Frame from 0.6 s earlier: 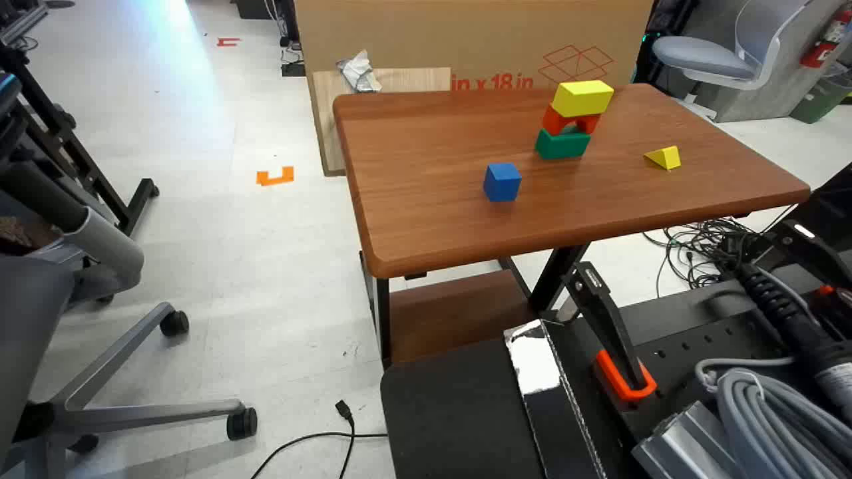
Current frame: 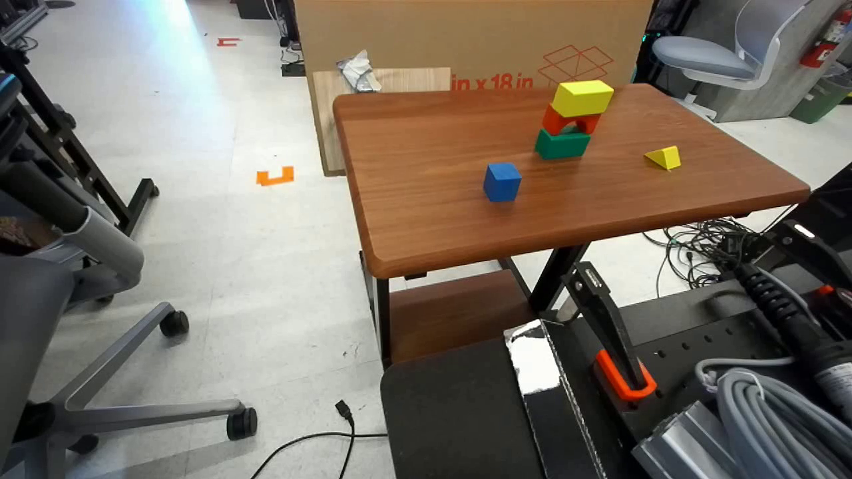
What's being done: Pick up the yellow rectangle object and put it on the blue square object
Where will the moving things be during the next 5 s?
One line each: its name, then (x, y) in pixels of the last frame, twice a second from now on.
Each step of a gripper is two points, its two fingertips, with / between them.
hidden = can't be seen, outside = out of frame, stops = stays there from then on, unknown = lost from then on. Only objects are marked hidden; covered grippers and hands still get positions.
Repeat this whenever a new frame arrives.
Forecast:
gripper: outside outside outside outside outside (703, 33)/(632, 28) (648, 55)/(583, 52) (629, 67)/(566, 66) (623, 75)/(559, 78) (621, 87)/(558, 91) (618, 91)/(555, 95)

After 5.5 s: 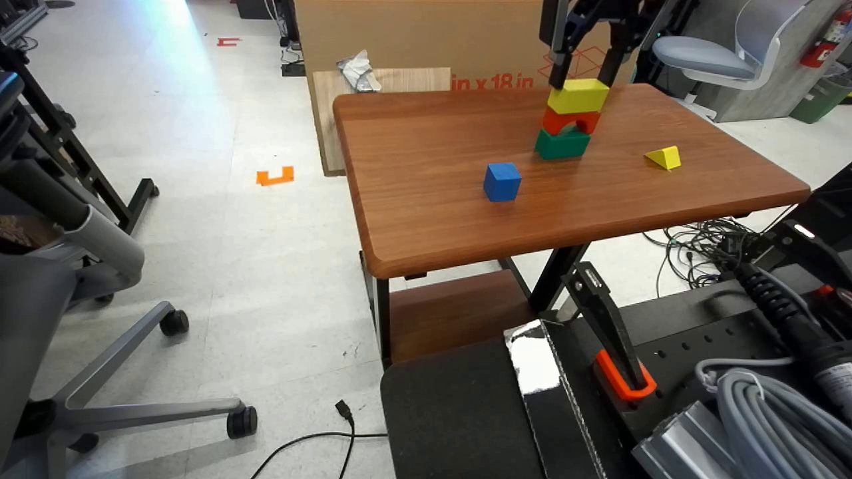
yellow rectangular block: (578, 96) (586, 80) (591, 78) (572, 103) (545, 121) (523, 147) (509, 156) stops
gripper: (601, 86)/(558, 88) (605, 74)/(561, 76) (626, 60)/(577, 62) (597, 90)/(541, 94) (577, 103)/(517, 106) (551, 136)/(493, 138) (537, 144)/(482, 146) (536, 144)/(483, 147) (543, 140)/(472, 146) (580, 90)/(497, 93) (674, 17)/(586, 17)

